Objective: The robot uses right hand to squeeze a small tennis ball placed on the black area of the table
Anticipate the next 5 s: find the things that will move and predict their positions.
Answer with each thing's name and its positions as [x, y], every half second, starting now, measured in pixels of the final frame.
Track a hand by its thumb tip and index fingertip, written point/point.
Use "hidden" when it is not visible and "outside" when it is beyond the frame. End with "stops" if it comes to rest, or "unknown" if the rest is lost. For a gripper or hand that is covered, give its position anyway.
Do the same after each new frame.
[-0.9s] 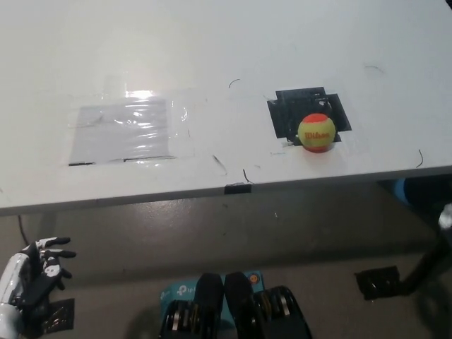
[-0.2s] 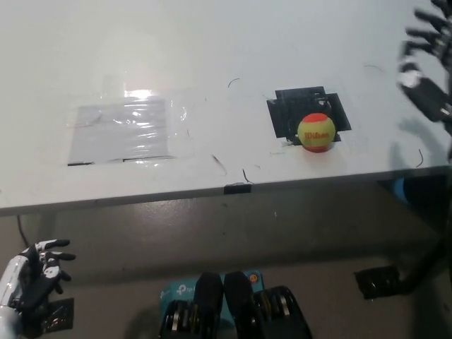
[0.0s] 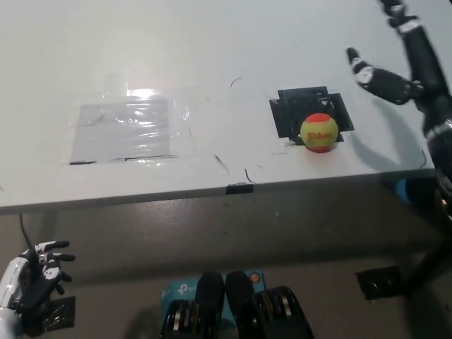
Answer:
yellow and orange tennis ball: [318, 133] [318, 133] [321, 133] [300, 137] [303, 137] [319, 138] [355, 134] [370, 118] [388, 99] [394, 85] [371, 97]
left robot hand: [50, 257]/[69, 244] [52, 260]/[70, 247] [52, 261]/[70, 248] [52, 257]/[71, 245] [52, 248]/[70, 234] [52, 248]/[69, 233] [52, 251]/[70, 236] [53, 252]/[71, 238] [53, 251]/[71, 238] [51, 246]/[68, 232] [50, 245]/[67, 230]
right robot hand: [350, 49]/[378, 0] [313, 114]/[317, 54] [304, 151]/[316, 110] [282, 147]/[288, 114] [286, 145]/[284, 128] [300, 142]/[307, 121] [335, 128]/[353, 110] [362, 103]/[368, 89] [395, 78]/[389, 67] [411, 59]/[398, 51] [374, 73]/[367, 69]

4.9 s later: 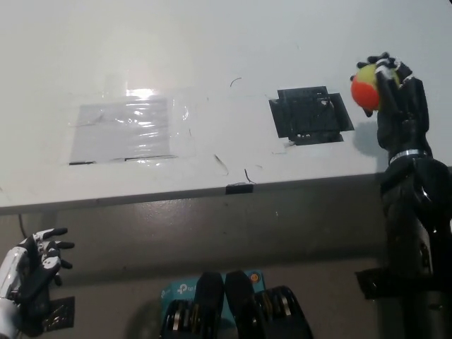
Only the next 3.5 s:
yellow and orange tennis ball: [375, 88] [357, 136] [338, 135] [327, 122] [320, 64] [319, 6] hidden hidden
right robot hand: [381, 62]/[370, 59] [344, 117]/[355, 109] [316, 129]/[326, 106] [305, 127]/[306, 84] [296, 118]/[292, 69] [300, 87]/[297, 43] [420, 93]/[434, 48] [430, 211]/[450, 205]

